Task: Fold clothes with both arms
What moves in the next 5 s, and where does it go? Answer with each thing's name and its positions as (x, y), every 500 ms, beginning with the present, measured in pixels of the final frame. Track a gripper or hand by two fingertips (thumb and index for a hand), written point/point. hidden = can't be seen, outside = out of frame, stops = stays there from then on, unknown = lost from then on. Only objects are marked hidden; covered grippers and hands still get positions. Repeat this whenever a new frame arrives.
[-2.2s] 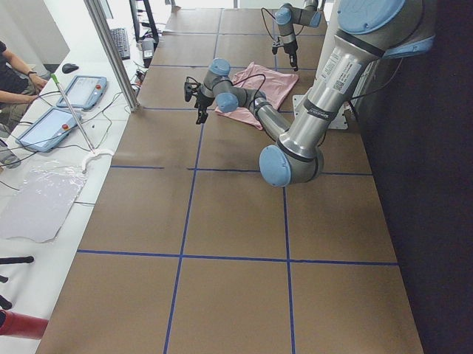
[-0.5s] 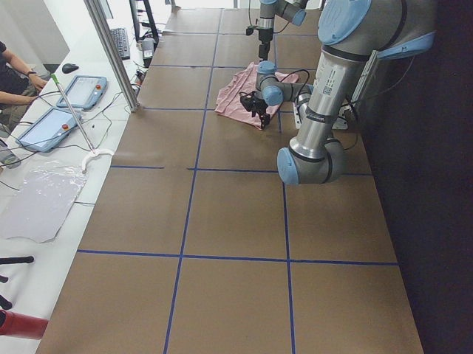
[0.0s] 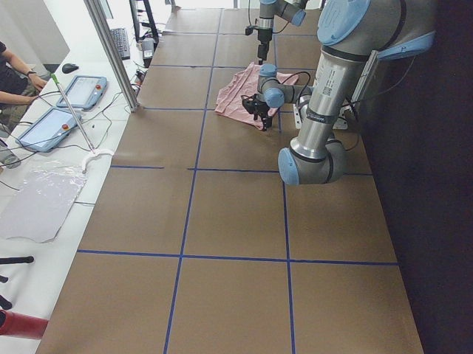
pink cloth: (256, 94) (256, 94) (256, 94) (254, 95) (246, 100) (238, 104) (230, 108) (222, 110) (219, 111) stops
robot's left gripper: (265, 131)/(257, 121) (265, 131)/(258, 122) (262, 128)/(261, 126) (260, 126)/(260, 126) (244, 126)/(244, 126) (213, 125)/(213, 125) (187, 125)/(187, 125) (174, 121)/(174, 121) (170, 121)/(170, 120) (172, 121)/(172, 113) (192, 128)/(190, 112)
robot's right gripper: (261, 66)/(265, 62) (260, 66)/(264, 61) (260, 65)/(264, 61) (259, 65)/(263, 61) (258, 65)/(262, 60) (256, 63)/(260, 59) (255, 63)/(259, 59) (254, 63)/(258, 59) (254, 64)/(259, 59) (252, 64)/(257, 60) (250, 65)/(255, 61)

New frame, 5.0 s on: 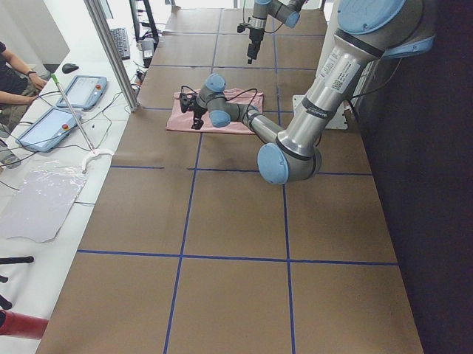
robot's left gripper: (193, 128)/(190, 112) (233, 125)/(227, 111) (258, 131)/(250, 119) (267, 138)/(258, 126) (268, 138)/(260, 128) (265, 136)/(261, 131) (264, 133)/(262, 132) (262, 131)/(262, 131) (261, 129)/(261, 129) stops
robot's right gripper: (250, 65)/(255, 61) (250, 65)/(254, 61) (250, 66)/(254, 61) (249, 66)/(254, 62) (249, 66)/(254, 62) (248, 66)/(253, 62) (247, 66)/(252, 62) (248, 67)/(253, 63) (250, 75)/(256, 70) (253, 86)/(260, 79) (251, 96)/(259, 89)

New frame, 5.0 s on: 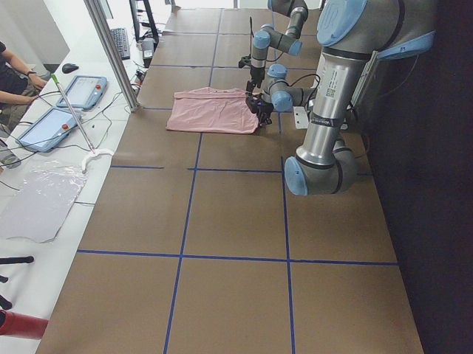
pink cloth: (216, 111) (216, 111) (216, 111) (216, 111) (217, 111) (217, 111) (217, 111) (225, 111) (233, 111) stops
robot's left gripper: (260, 128)/(259, 128) (260, 128)/(259, 128) (259, 128)/(259, 128) (259, 128)/(259, 128) (259, 128)/(259, 127) (260, 127)/(259, 127) (260, 127)/(260, 126) (266, 121)/(266, 121) (282, 118)/(282, 118) (284, 116)/(284, 116) (269, 116)/(269, 116)
robot's right gripper: (251, 96)/(259, 89) (251, 100)/(259, 92) (253, 101)/(261, 93) (254, 101)/(261, 93) (256, 100)/(259, 97) (256, 99)/(258, 97) (255, 97)/(256, 96) (257, 93)/(258, 93) (268, 88)/(268, 88) (269, 89)/(269, 89) (256, 93)/(256, 93)

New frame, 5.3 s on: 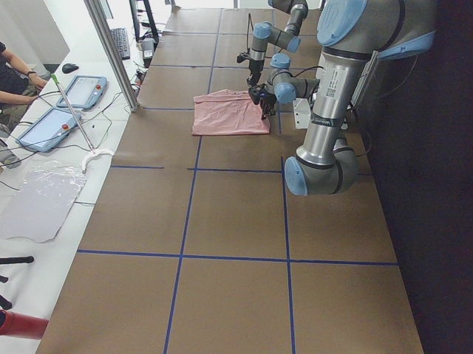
pink cloth: (231, 114) (226, 113) (220, 113) (214, 112) (211, 111) stops
robot's left gripper: (263, 119)/(263, 119) (256, 120)/(256, 120) (250, 117)/(249, 117) (214, 123)/(214, 123) (192, 134)/(189, 128) (189, 136)/(185, 121) (177, 140)/(177, 124) (167, 166)/(175, 149) (157, 204)/(174, 187) (165, 227)/(184, 209) (183, 249)/(199, 228)
robot's right gripper: (252, 93)/(252, 93) (246, 91)/(247, 90) (233, 91)/(234, 91) (205, 94)/(206, 93) (185, 94)/(188, 92) (175, 84)/(184, 79) (184, 59)/(188, 52) (206, 30)/(206, 23) (222, 11)/(221, 5) (229, 9)/(228, 3) (232, 11)/(231, 5)

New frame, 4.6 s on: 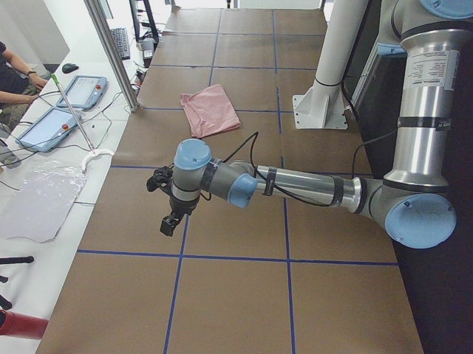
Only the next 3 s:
hand on the right: (40, 88)/(45, 88) (42, 86)/(48, 85) (46, 82)/(52, 81) (51, 77)/(55, 77) stops
robot's left gripper: (169, 232)/(187, 214) (187, 254)/(201, 231) (200, 266)/(212, 240) (202, 266)/(213, 241) (202, 266)/(210, 239) stops
robot's right gripper: (230, 10)/(228, 4) (232, 11)/(231, 5) (235, 9)/(235, 4) (240, 7)/(240, 2) stops

